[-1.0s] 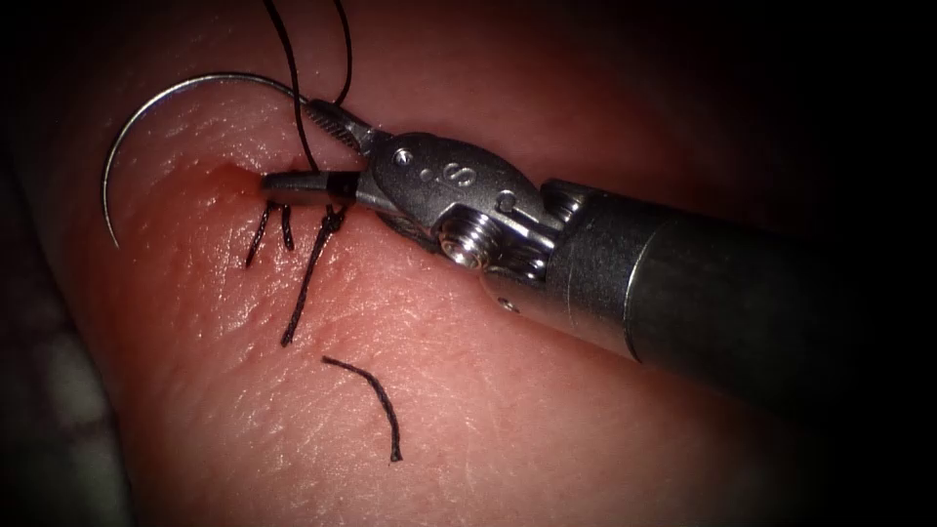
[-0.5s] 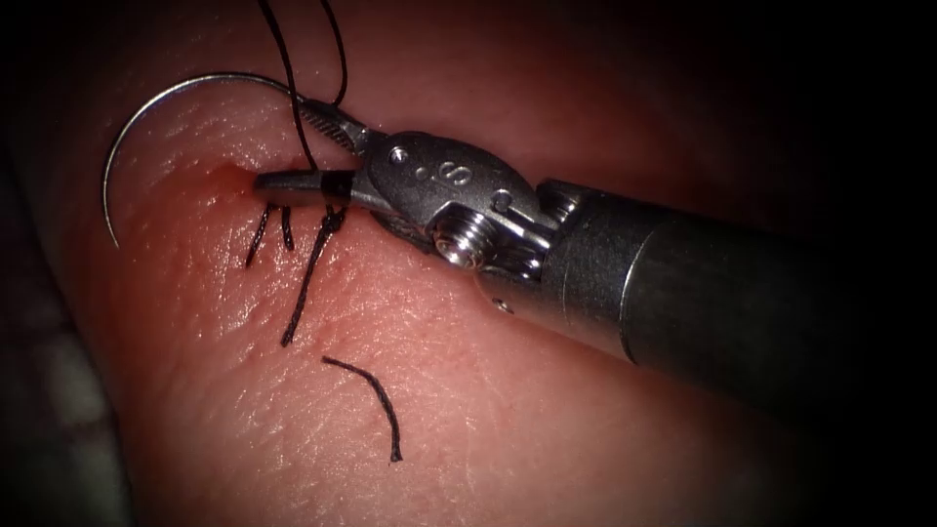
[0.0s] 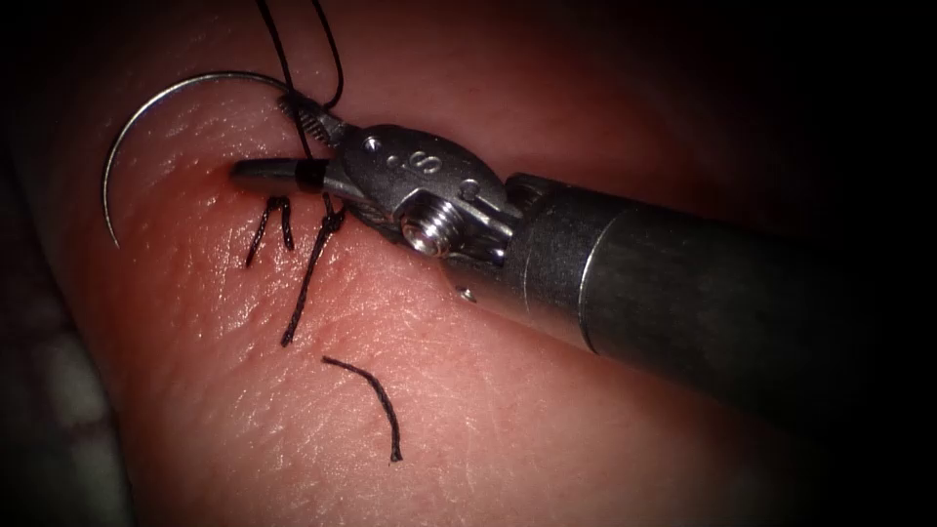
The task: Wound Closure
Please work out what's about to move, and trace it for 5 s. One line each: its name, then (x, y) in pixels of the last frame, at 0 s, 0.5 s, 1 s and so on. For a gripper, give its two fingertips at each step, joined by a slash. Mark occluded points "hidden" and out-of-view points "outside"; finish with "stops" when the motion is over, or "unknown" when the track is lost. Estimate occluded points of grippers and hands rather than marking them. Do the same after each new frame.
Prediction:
long black suture thread: (307, 70) (303, 70) (302, 70) (310, 73) (321, 78) (326, 83) (372, 91) (448, 121) (524, 152) (600, 183) (605, 196)
left gripper: outside outside outside outside outside outside outside outside outside (659, 129)/(656, 148) (636, 167)/(633, 200)
right gripper: (281, 100)/(231, 171) (272, 107)/(221, 176) (266, 108)/(215, 177) (252, 122)/(218, 168) (237, 141)/(228, 155) (322, 83)/(275, 158) (530, 0)/(493, 57) outside outside outside (666, 0)/(634, 6)

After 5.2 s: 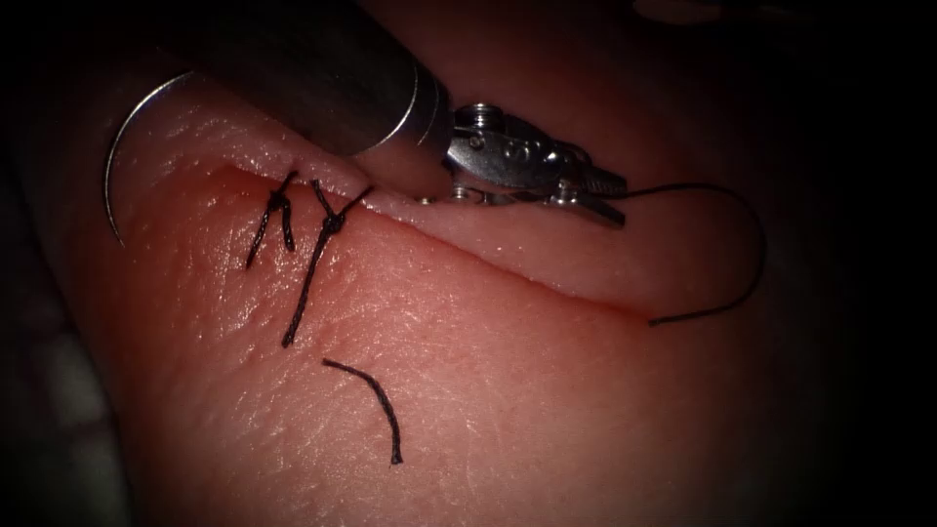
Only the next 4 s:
curved suture needle: (179, 120) (177, 119) (165, 100) (164, 91) stops
long black suture thread: (608, 201) (461, 114) (381, 81) (470, 132) (476, 130) (481, 129) (483, 129) (486, 129) (492, 129)
left gripper: (627, 183)/(624, 221) (564, 148)/(561, 239) (457, 108)/(435, 214) (348, 3)/(331, 122) (333, 22)/(315, 127) (317, 42)/(299, 136) (305, 83)/(283, 190) (295, 146)/(263, 285) (300, 235)/(269, 387)
right gripper: (666, 0)/(634, 6) (666, 0)/(634, 6) (666, 0)/(634, 4) (659, 0)/(627, 9) (629, 0)/(596, 39) (605, 0)/(572, 59) (567, 1)/(535, 88) (519, 80)/(506, 191) (506, 121)/(508, 234)

